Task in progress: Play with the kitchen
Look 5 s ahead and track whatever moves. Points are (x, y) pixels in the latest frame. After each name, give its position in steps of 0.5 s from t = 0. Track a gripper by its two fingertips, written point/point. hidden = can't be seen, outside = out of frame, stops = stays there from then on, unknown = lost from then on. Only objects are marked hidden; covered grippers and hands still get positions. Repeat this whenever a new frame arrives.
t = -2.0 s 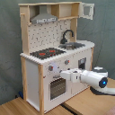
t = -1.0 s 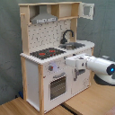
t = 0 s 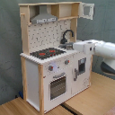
gripper: (74, 43)/(82, 41) (79, 36)/(88, 35) (86, 26)/(95, 26) (92, 18)/(102, 19) (97, 14)/(108, 15) (102, 10)/(112, 13) (104, 7)/(113, 12) (105, 7)/(113, 14) (106, 7)/(113, 15) (107, 6)/(113, 15) (108, 5)/(112, 15)

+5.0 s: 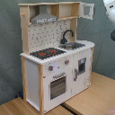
white toy microwave door with window: (87, 11) (87, 11) (87, 11) (87, 11) (87, 11) (87, 11) (87, 11) (87, 11) (87, 11) (86, 11) (82, 11)
gripper: (108, 5)/(112, 15) (110, 4)/(111, 15) (110, 4)/(110, 15) (108, 5)/(107, 16) (108, 4)/(106, 16) (110, 6)/(108, 11) (109, 10)/(109, 10) (107, 10)/(107, 10) (102, 11)/(102, 11) (95, 11)/(95, 11) (88, 11)/(88, 11)

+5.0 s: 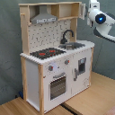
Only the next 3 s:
white toy microwave door with window: (82, 11) (78, 11) (74, 11) (72, 11) (70, 11) stops
gripper: (88, 11)/(88, 11) (81, 11)/(81, 11) (76, 12)/(76, 12) (71, 12)/(71, 12) (67, 13)/(67, 13) (64, 12)/(64, 12) (64, 6)/(64, 16)

